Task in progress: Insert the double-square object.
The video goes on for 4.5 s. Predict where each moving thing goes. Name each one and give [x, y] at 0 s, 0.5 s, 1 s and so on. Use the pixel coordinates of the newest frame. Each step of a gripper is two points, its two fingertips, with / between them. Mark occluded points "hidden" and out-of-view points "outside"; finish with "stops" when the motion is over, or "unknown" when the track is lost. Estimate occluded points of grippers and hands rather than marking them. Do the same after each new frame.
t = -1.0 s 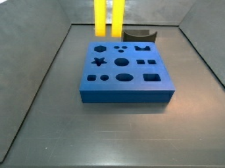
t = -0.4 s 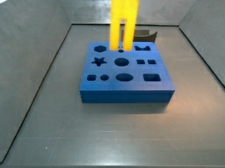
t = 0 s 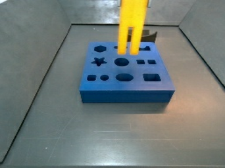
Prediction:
yellow double-square peg: [132, 21] [142, 24] [152, 29] [156, 32] [154, 33] [154, 34] [152, 34] [151, 38] [149, 47] [147, 52]
gripper: [142, 6]/[125, 6] [151, 11]/[135, 10] [161, 16]/[145, 16] [168, 20]/[152, 20] [162, 21]/[147, 21] [165, 22]/[150, 22] [160, 21]/[145, 22] [160, 23]/[145, 24] [157, 35]/[143, 35] [155, 42]/[142, 42]

